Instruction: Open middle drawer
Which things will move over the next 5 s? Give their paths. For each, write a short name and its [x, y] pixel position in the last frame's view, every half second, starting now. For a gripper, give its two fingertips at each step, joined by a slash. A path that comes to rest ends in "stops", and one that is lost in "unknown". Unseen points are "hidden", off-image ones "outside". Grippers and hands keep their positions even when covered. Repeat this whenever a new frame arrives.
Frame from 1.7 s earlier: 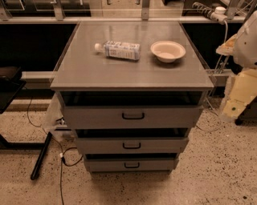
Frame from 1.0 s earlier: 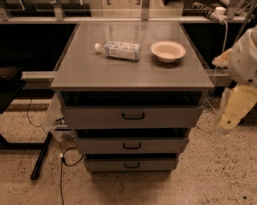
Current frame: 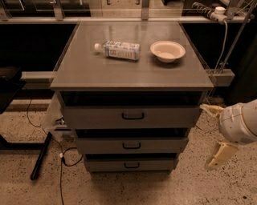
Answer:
robot gripper: [201, 106]/[209, 168] [199, 107]/[205, 167] [194, 112]/[195, 165] [187, 117]/[184, 164] [179, 122]/[175, 166] [175, 126]/[173, 169] [171, 130]/[171, 172] [168, 130]/[170, 171] [168, 129]/[170, 168] [169, 128]/[170, 165] [171, 127]/[169, 163]

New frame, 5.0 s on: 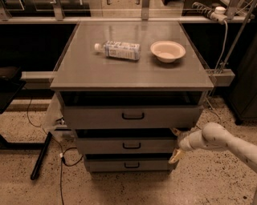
robot gripper: [171, 127]/[169, 163] [168, 128]/[167, 163] [166, 128]/[165, 164] [164, 129]/[163, 162] [162, 131]/[160, 155] [161, 139]/[160, 151] [161, 140]/[161, 152] [161, 140]/[161, 153] [161, 138]/[160, 156] [162, 137]/[161, 158] [165, 140]/[163, 158]

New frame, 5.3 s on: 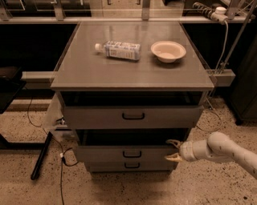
grey drawer with black handle: [132, 147] [132, 150] [132, 150] [132, 150] [132, 150] [132, 150] [132, 151] [132, 153] [131, 155] stops
robot gripper: [166, 141]/[165, 157] [167, 148]/[166, 157] [167, 149]/[166, 158] [167, 149]/[166, 160] [167, 147]/[166, 163] [167, 146]/[166, 166] [167, 145]/[166, 169] [167, 152]/[167, 164] [168, 157]/[168, 167] [169, 159]/[168, 169] [168, 159]/[168, 168]

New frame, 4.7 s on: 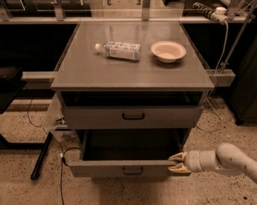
grey drawer with black handle: [132, 155] [132, 155] [132, 155] [132, 156] [131, 158] [131, 160] [132, 161] [131, 163] [131, 163] [132, 163] [131, 165]
robot gripper: [169, 159]/[168, 168] [168, 159]/[168, 168] [171, 154]/[171, 177] [171, 152]/[171, 182] [169, 160]/[169, 178] [169, 166]/[169, 179] [170, 169]/[169, 181] [170, 171]/[170, 184] [170, 171]/[170, 184] [172, 170]/[171, 187] [177, 168]/[175, 195]

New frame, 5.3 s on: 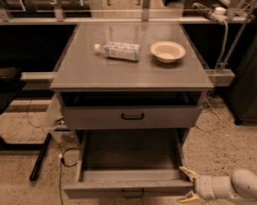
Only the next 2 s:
robot gripper: [179, 167]/[178, 201] [178, 176]/[178, 201] [177, 185]/[179, 200] [177, 182]/[177, 198] [179, 177]/[177, 199]

